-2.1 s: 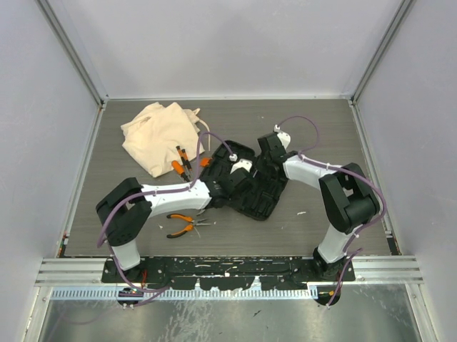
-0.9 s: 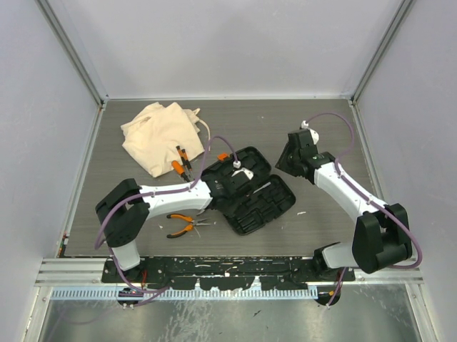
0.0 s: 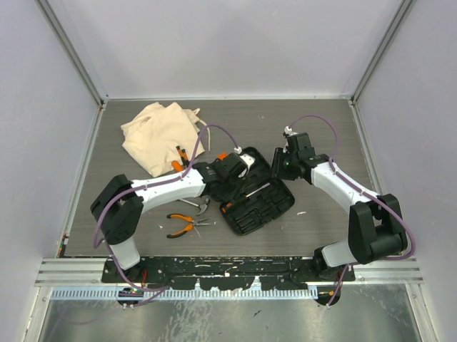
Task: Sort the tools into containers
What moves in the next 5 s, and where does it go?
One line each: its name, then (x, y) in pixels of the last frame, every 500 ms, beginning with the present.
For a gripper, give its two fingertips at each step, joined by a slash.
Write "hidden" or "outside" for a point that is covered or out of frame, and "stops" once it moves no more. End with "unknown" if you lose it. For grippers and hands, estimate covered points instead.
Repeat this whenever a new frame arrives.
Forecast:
robot's left gripper: (228, 193)/(237, 199) (233, 199)/(237, 202) stops
robot's right gripper: (270, 175)/(277, 176) (270, 175)/(277, 176) (273, 157)/(280, 157) (265, 175)/(268, 171) (264, 188)/(264, 183) (266, 184)/(266, 181) (273, 161)/(275, 161) (290, 165)/(291, 165) (269, 186)/(269, 187) (266, 185)/(266, 185) (266, 182)/(267, 182)

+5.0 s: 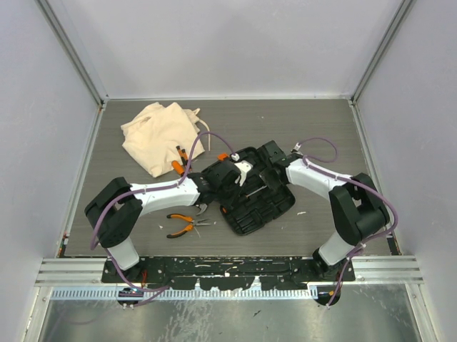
robot's left gripper: (232, 202)/(236, 204) (232, 202)/(236, 204) (233, 202)/(236, 205) (233, 202)/(236, 205) (233, 202)/(236, 205) (233, 202)/(236, 205) (233, 203)/(236, 206) (233, 203)/(236, 205) (233, 202)/(237, 205) (230, 195)/(238, 201) (194, 166)/(205, 167)
robot's right gripper: (267, 182)/(267, 182) (268, 176)/(268, 176) (270, 182)/(270, 182) (269, 184)/(269, 184) (266, 188)/(267, 189) (266, 191)/(266, 191) (265, 192)/(265, 192) (265, 187)/(265, 188) (279, 178)/(280, 178) (277, 163)/(290, 171) (265, 174)/(279, 180)

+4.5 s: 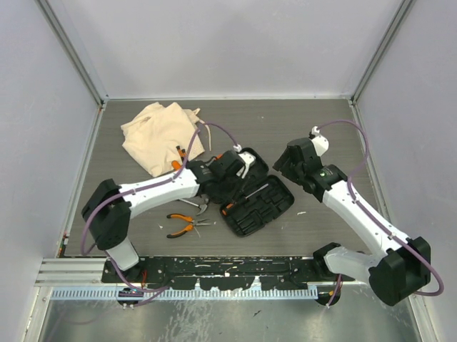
large orange-handled screwdriver: (184, 175) (184, 175) (184, 175) (184, 175) (183, 176) (184, 173) (192, 171) (214, 170) (247, 174) (257, 190) (261, 192)
robot's left gripper: (229, 192)/(237, 198) (189, 165)/(199, 165) (170, 170)/(180, 167) (171, 168)/(181, 164) (174, 169)/(181, 166) (176, 168)/(181, 166) (178, 155)/(184, 154) (212, 161)/(218, 164) (246, 169)/(250, 173) (259, 184)/(262, 189) (262, 187)/(265, 192)
robot's right gripper: (276, 164)/(289, 172) (265, 175)/(279, 181) (261, 181)/(273, 188) (261, 182)/(274, 189) (262, 183)/(274, 189) (262, 183)/(275, 190) (267, 180)/(280, 188) (288, 169)/(301, 178) (291, 175)/(303, 185) (292, 188)/(303, 199) (291, 189)/(301, 200)

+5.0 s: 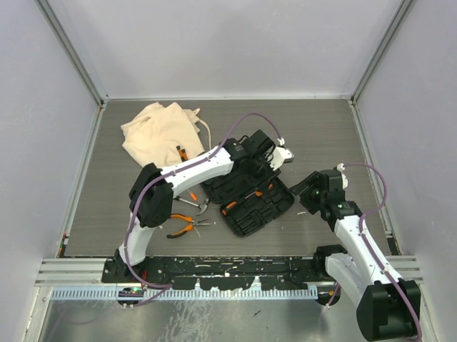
robot's left gripper: (263, 187)/(266, 191) (270, 189)/(274, 196) (270, 186)/(276, 195) (251, 185)/(257, 193) (235, 203)/(241, 210) (238, 206)/(243, 211) (239, 209)/(244, 214) (241, 214)/(243, 216) (244, 212)/(245, 214) (247, 211)/(248, 211) (248, 209)/(248, 209)

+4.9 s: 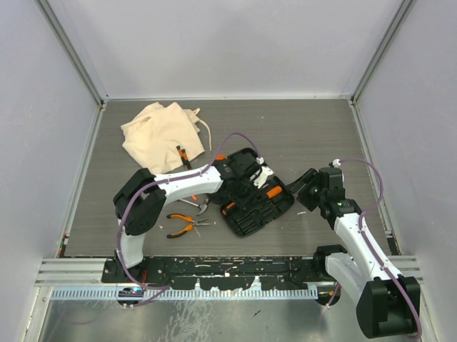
robot's left gripper: (248, 209)/(248, 209) (250, 207)/(251, 208) (248, 201)/(251, 204) (239, 204)/(242, 206) (238, 205)/(241, 207) (239, 205)/(242, 206) (240, 203)/(243, 205) (242, 207)/(244, 208) stops
robot's right gripper: (287, 187)/(297, 197) (287, 187)/(297, 197) (288, 187)/(298, 197) (277, 182)/(286, 189) (277, 184)/(282, 189) (273, 185)/(279, 190) stops

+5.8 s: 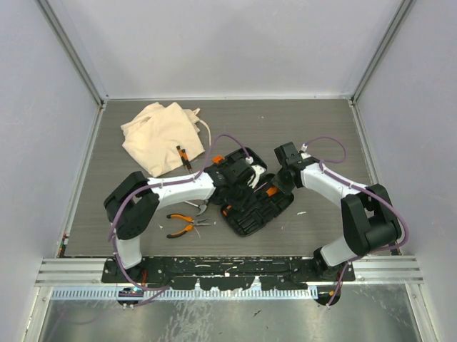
black tool case: (245, 192) (245, 192) (245, 192) (245, 192) (250, 184) (252, 180) stops
orange-black screwdriver with silver shaft: (241, 200) (241, 200) (241, 200) (241, 200) (251, 193) (255, 188) stops
large orange-handled screwdriver: (264, 196) (264, 196) (264, 196) (264, 196) (270, 184) (273, 177) stops
robot's left gripper: (244, 209)/(245, 210) (244, 211)/(245, 211) (243, 208)/(244, 209) (236, 185)/(241, 188) (207, 178)/(214, 180) (183, 175)/(194, 177) (175, 165)/(184, 164) (178, 158)/(184, 156) (179, 162)/(184, 160) (183, 161)/(186, 160) (183, 154)/(185, 153)
robot's right gripper: (274, 187)/(278, 190) (274, 187)/(278, 190) (274, 187)/(278, 190) (275, 186)/(278, 189) (280, 171)/(284, 173) (270, 153)/(281, 157) (274, 167)/(285, 171) (274, 178)/(286, 183) (274, 178)/(285, 183) stops

